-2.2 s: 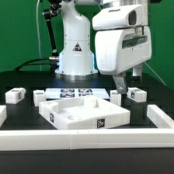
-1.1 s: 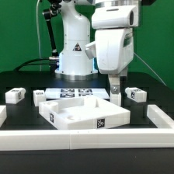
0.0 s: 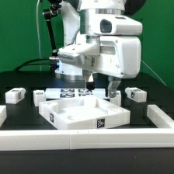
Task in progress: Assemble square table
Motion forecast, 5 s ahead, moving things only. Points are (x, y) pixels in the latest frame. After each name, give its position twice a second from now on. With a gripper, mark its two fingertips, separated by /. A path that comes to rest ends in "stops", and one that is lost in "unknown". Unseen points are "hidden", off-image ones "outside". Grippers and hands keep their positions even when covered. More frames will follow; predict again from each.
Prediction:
white square tabletop: (84, 113) (84, 113) (84, 113) (84, 113) (84, 113) (84, 113) (84, 114) (84, 114) (99, 116) (115, 117) (121, 119)
gripper: (108, 96)/(91, 90) (92, 98)/(78, 91) (87, 99)/(74, 92) (79, 102)/(68, 94) (74, 110)/(64, 101) (71, 112)/(63, 103) (67, 108)/(66, 107) (67, 108)/(66, 107) (83, 109)/(83, 108) (104, 109)/(103, 108) (113, 112)/(112, 111)

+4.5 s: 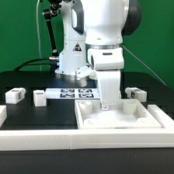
white square tabletop: (115, 117) (121, 119) (123, 120) stops
gripper: (104, 109)/(103, 108) (113, 112)/(112, 111) (113, 114)/(111, 109) (114, 109)/(111, 100) (120, 95)/(121, 88) (118, 95)/(125, 89) (123, 93)/(139, 88) (128, 92)/(147, 88) (133, 92)/(151, 88) (129, 91)/(148, 87) (129, 91)/(147, 86)

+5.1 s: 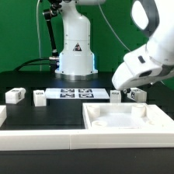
white table leg: (136, 94) (136, 94) (136, 94) hidden hidden hidden (124, 70) (123, 70) (118, 78) (116, 83) (119, 81)
gripper: (129, 92)/(146, 87) (131, 95)/(148, 89) (133, 98)/(149, 93) (138, 98)/(146, 95) (137, 94)/(144, 91) (129, 80)/(137, 77) (126, 76)/(135, 73) (122, 67)/(131, 64) (117, 74)/(126, 72) (115, 75)/(125, 72) (116, 75)/(125, 73)

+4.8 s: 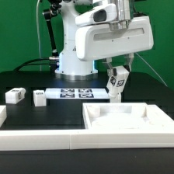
white table leg: (117, 82) (121, 80) (125, 79) (136, 81) (148, 84) (150, 87) (156, 90) (160, 93) (159, 98) (157, 103) (155, 107)
gripper: (115, 75)/(124, 73) (126, 68)/(137, 65) (122, 70)/(132, 68) (131, 74)/(142, 73) (145, 75)/(155, 72) (149, 75)/(160, 73) (152, 78)/(163, 76) (156, 81)/(168, 79) (154, 86)/(165, 84) (152, 91)/(163, 89) (150, 97)/(162, 95)

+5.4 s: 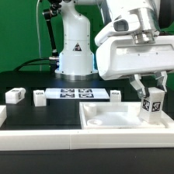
white square tabletop: (119, 118) (119, 118) (119, 118) (119, 118) (119, 118) (119, 118) (119, 118) (119, 118) (119, 118) (121, 119) (123, 119)
gripper: (147, 97)/(158, 95) (141, 98)/(164, 95) (139, 98)/(165, 94) (138, 94)/(164, 90) (142, 96)/(167, 87) (142, 95)/(167, 86) (138, 99)/(164, 91) (140, 100)/(161, 93) (145, 98)/(157, 95) (145, 98)/(159, 95) (144, 98)/(158, 97)

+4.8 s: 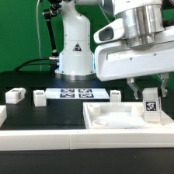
white table leg: (152, 107) (154, 108) (155, 108) (156, 109) (156, 109) (156, 109) (156, 109) (157, 109) (156, 109) stops
gripper: (144, 98)/(158, 97) (144, 98)/(157, 98) (146, 97)/(156, 98) (143, 97)/(164, 98) (139, 99)/(172, 96) (141, 99)/outside (148, 100)/(172, 95) (152, 99)/(165, 96) (148, 99)/(164, 97) (148, 99)/(163, 98) (150, 98)/(163, 99)

